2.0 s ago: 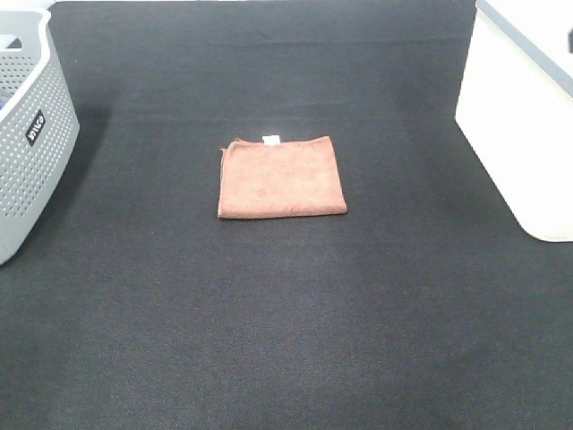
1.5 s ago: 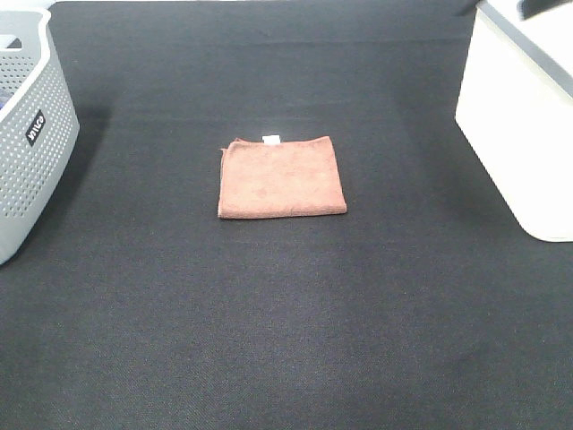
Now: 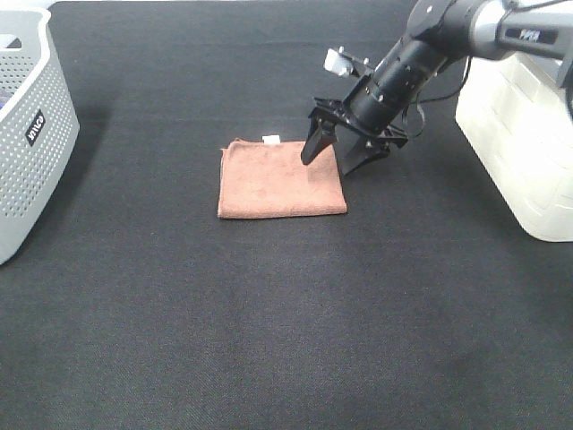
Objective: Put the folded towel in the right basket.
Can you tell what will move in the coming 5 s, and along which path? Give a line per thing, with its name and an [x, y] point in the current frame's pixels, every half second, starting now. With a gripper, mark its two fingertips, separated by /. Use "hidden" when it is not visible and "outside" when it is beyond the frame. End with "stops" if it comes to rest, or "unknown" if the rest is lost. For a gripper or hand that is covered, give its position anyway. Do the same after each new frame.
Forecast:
folded orange towel: [281, 178] [281, 178] [281, 178] [280, 178] [279, 170] [318, 108] [394, 32] [470, 14] [552, 20] hidden hidden
black robot gripper: [305, 163]/[346, 172] [309, 170]/[347, 176] [306, 171]/[344, 179] [308, 176]/[327, 179] [307, 157]/[311, 156] [331, 72]/[335, 71] outside outside outside outside outside

